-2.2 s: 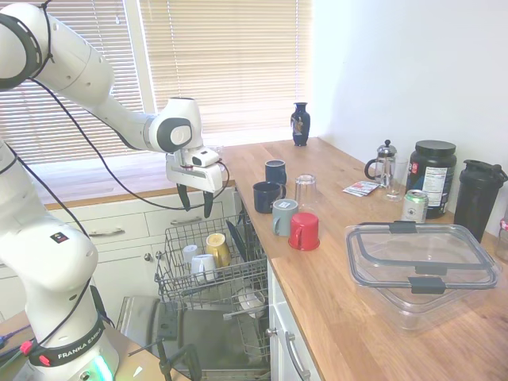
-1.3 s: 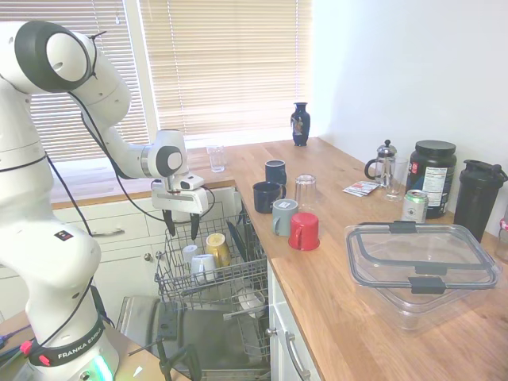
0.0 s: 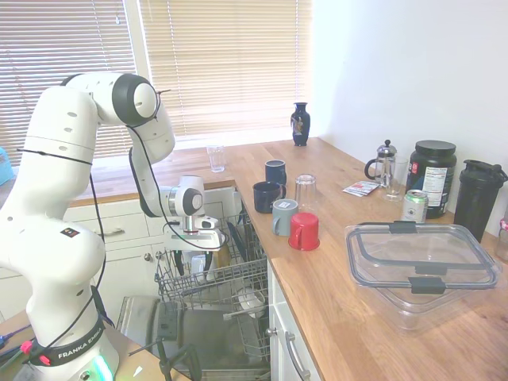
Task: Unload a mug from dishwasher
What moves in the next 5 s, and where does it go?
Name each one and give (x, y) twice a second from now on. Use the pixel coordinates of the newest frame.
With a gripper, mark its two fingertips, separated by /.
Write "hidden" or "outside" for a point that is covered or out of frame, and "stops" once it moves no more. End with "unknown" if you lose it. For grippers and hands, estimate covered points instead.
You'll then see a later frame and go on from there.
white mug: (203, 268) (203, 268) (203, 268) (203, 268) (203, 268) (202, 267) (200, 263) (199, 255) (198, 244) (201, 229) (204, 213)
gripper: (205, 274)/(183, 274) (207, 276)/(185, 275) (213, 275)/(191, 278) (212, 277)/(190, 280) (206, 275)/(189, 278) (202, 277)/(195, 279) (200, 276)/(197, 276) (199, 267)/(196, 267) (196, 246)/(193, 246) (199, 229)/(196, 229) (202, 218)/(199, 218)

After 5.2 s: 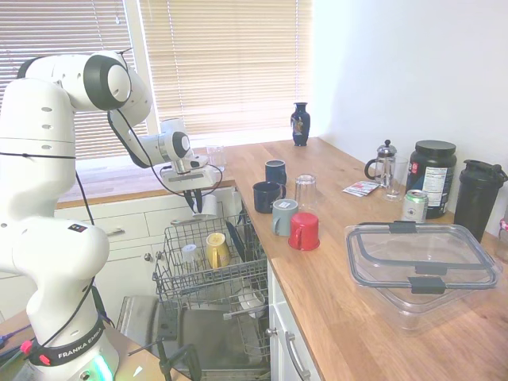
white mug: (205, 206) (198, 190) (192, 173) (187, 165) (184, 169) (181, 174) (184, 173) stops
gripper: (200, 211)/(198, 211) (197, 193)/(195, 193) (190, 179)/(188, 179) (178, 172)/(176, 172) (173, 177)/(171, 177) (175, 182)/(173, 182) (180, 182)/(178, 182) (180, 181)/(179, 182) (181, 181)/(179, 182) (187, 181)/(180, 181) (188, 179)/(175, 180)

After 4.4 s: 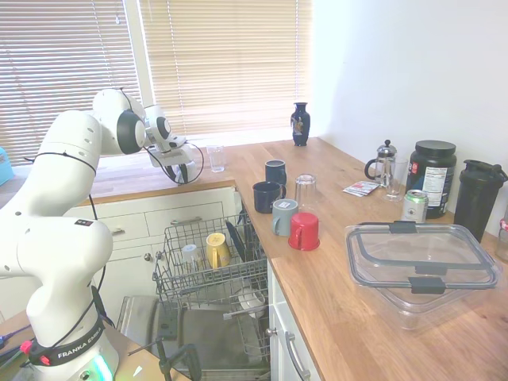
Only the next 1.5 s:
gripper: (187, 181)/(180, 182) (190, 179)/(177, 180) (183, 167)/(167, 169) (189, 166)/(172, 167)

